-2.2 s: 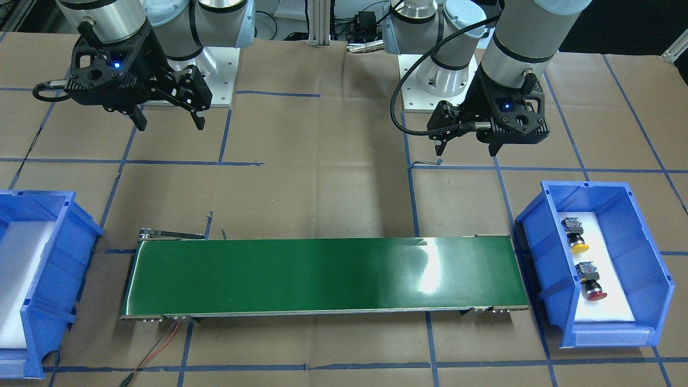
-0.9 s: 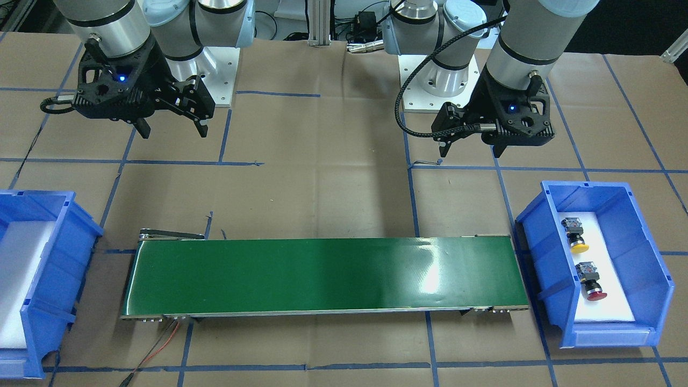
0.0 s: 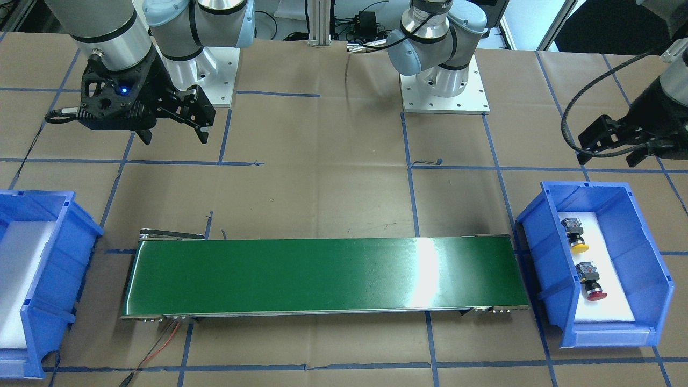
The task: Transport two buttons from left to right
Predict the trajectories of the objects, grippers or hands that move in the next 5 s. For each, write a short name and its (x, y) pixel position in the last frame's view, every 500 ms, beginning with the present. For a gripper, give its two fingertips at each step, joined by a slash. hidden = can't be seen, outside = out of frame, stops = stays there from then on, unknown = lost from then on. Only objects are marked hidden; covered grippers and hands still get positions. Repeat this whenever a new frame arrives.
yellow push button: (575, 234) (575, 234) (575, 234) (575, 234) (575, 234) (575, 234) (575, 234) (588, 233) (610, 230) (636, 218) (605, 226)
robot's left gripper: (623, 165)/(578, 163) (650, 184)/(607, 183) (636, 215)/(595, 215) (606, 227)/(569, 227) (593, 232)/(558, 232) (585, 231)/(551, 231) (582, 232)/(552, 232) (579, 233)/(564, 233) (608, 227)/(593, 228) (637, 211)/(620, 211) (624, 224)/(604, 223)

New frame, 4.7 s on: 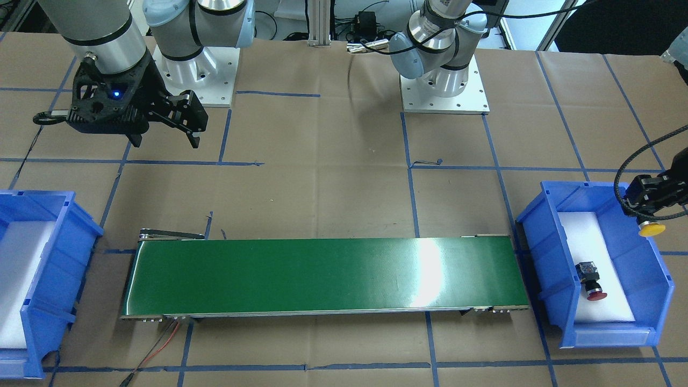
yellow push button: (645, 214) (582, 233) (520, 252) (494, 265) (479, 273) (475, 275) (464, 275) (452, 275) (440, 276) (429, 276) (418, 276)
robot's left gripper: (641, 212)/(623, 212) (598, 231)/(577, 230) (525, 245)/(505, 244) (496, 258)/(477, 258) (483, 270)/(466, 271) (495, 266)/(461, 268) (522, 247)/(476, 248) (551, 226)/(501, 224) (618, 230)/(569, 228) (661, 240)/(614, 239) (649, 266)/(605, 265)

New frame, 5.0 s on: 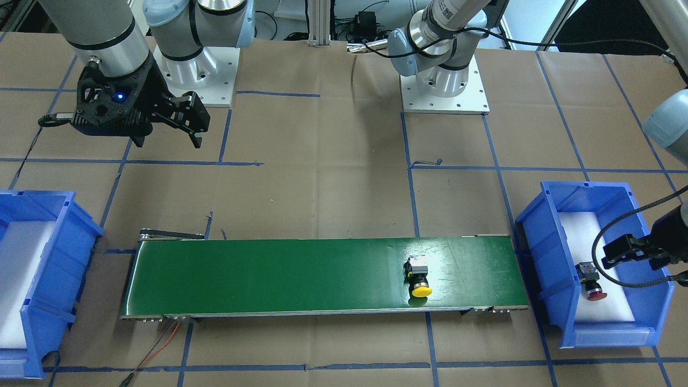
yellow push button: (418, 276) (408, 277) (397, 277) (386, 277) (376, 277) (365, 278) (354, 278) (343, 278) (333, 278) (323, 278) (312, 279)
red push button: (590, 281) (590, 281) (590, 281) (590, 281) (592, 281) (598, 271) (609, 255) (603, 244) (557, 250) (510, 255) (495, 261)
robot's left gripper: (650, 264)/(606, 263) (627, 282)/(586, 280) (608, 282)/(569, 281) (602, 283)/(568, 282) (599, 287)/(584, 287) (604, 285)/(590, 284) (625, 261)/(610, 261) (609, 251)/(593, 251) (530, 254)/(514, 256) (500, 259)/(486, 260) (499, 266)/(484, 267)

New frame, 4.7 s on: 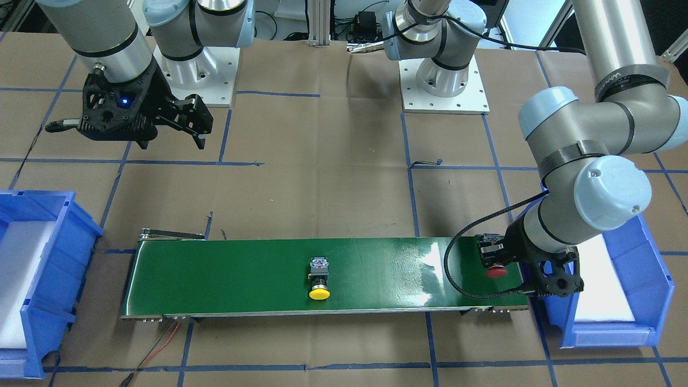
yellow push button: (319, 278) (308, 279) (296, 279) (285, 279) (274, 279) (263, 279) (252, 280) (241, 281) (230, 282) (161, 271) (77, 258)
red push button: (493, 257) (495, 263) (497, 269) (490, 271) (480, 271) (469, 272) (459, 272) (449, 272) (438, 273) (428, 273) (417, 274)
robot's left gripper: (499, 261)/(485, 262) (499, 271)/(485, 272) (505, 276)/(491, 277) (517, 273)/(485, 275) (531, 243)/(486, 246) (491, 178)/(443, 180) (487, 159)/(437, 157) (502, 162)/(452, 158) stops
robot's right gripper: (201, 145)/(149, 145) (204, 147)/(153, 147) (216, 164)/(167, 161) (238, 188)/(188, 187) (243, 211)/(195, 212) (254, 237)/(207, 239) (256, 253)/(211, 254) (258, 262)/(214, 263) (252, 273)/(212, 274) (224, 279)/(204, 280) (142, 263)/(117, 263)

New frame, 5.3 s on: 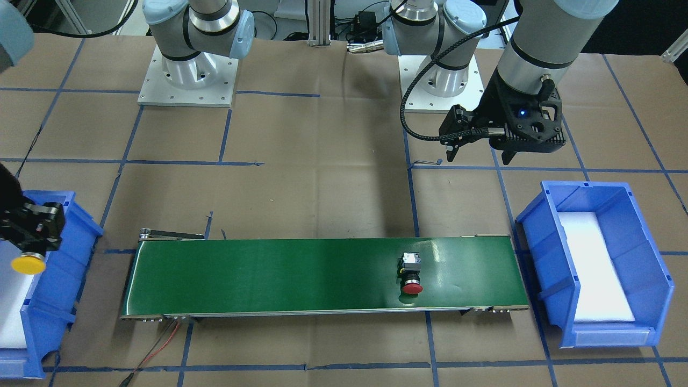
yellow push button: (33, 250) (20, 250) (7, 250) (11, 251) (25, 251) stops
red push button: (411, 274) (401, 274) (390, 274) (380, 274) (369, 275) (357, 275) (346, 275) (335, 275) (323, 276) (312, 276) (300, 276)
robot's right gripper: (62, 247)/(35, 246) (14, 232)/outside (8, 242)/outside (32, 249)/(12, 248) (41, 247)/(22, 246) (45, 250)/(11, 247) (20, 252)/outside outside (61, 201)/(1, 201) (157, 189)/(99, 192) (172, 193)/(115, 197)

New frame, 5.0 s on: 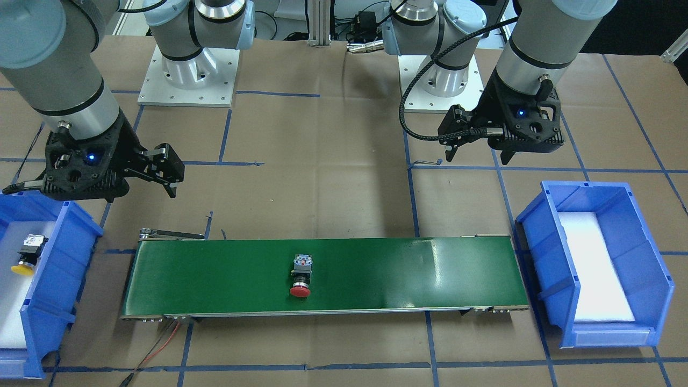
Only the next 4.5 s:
red push button: (301, 276) (290, 276) (279, 276) (268, 276) (255, 277) (243, 278) (232, 278) (214, 277) (179, 272) (145, 266)
robot's right gripper: (172, 193)/(115, 197) (173, 195)/(116, 199) (173, 196)/(117, 200) (180, 210)/(126, 214) (189, 239)/(137, 242) (216, 256)/(169, 257) (234, 269)/(189, 270) (239, 272)/(196, 273) (227, 275)/(196, 275) (181, 269)/(159, 269)

